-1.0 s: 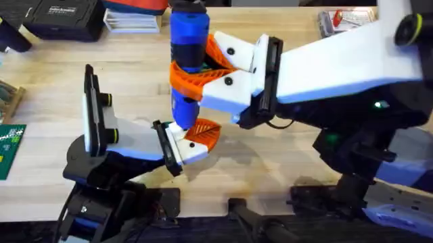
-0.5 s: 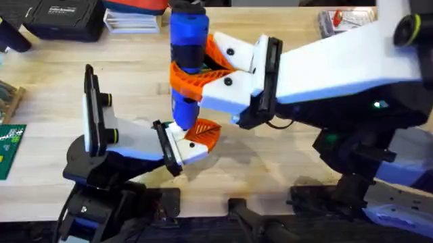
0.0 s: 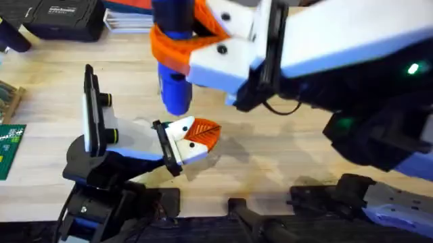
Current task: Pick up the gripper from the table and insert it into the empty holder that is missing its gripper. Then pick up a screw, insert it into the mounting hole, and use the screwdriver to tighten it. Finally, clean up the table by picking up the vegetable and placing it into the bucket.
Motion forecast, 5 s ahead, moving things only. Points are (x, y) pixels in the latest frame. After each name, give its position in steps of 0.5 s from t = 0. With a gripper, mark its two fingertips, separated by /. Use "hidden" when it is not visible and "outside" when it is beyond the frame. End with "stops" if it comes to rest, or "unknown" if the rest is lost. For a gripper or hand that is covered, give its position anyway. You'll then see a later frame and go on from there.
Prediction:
blue electric screwdriver: (174, 39) (253, 20) (277, 50) (286, 69) stops
left gripper: (220, 125)/(221, 128) (220, 125)/(221, 128) (220, 125)/(221, 128) (220, 125)/(221, 128) (220, 124)/(221, 127) (210, 104)/(230, 141) (156, 77)/(198, 93) (144, 76)/(181, 99) (152, 102)/(178, 130) (155, 115)/(176, 140) (159, 115)/(173, 131)
right gripper: (154, 26)/(166, 14) (238, 16)/(246, 7) (268, 54)/(270, 40) (277, 76)/(279, 60) (267, 78)/(288, 39) (283, 50)/(315, 12) (268, 60)/(302, 24) (268, 61)/(302, 25) (268, 64)/(301, 27) (267, 67)/(298, 28) (266, 68)/(297, 29)

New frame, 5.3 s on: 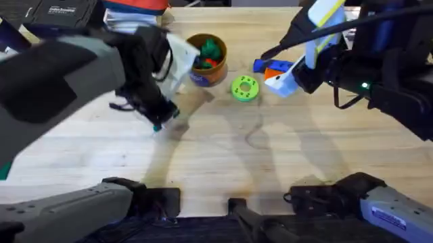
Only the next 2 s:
green toy cucumber: (166, 121) (175, 46) (187, 49) (198, 52) (206, 54)
left gripper: (162, 115)/(170, 126) (170, 43)/(179, 53) (174, 37)/(189, 54) (178, 32)/(199, 54) (181, 28)/(205, 55)
right gripper: (266, 68)/(296, 30) (266, 68)/(296, 30) (268, 64)/(302, 27) (270, 59)/(308, 24) (271, 56)/(311, 22)

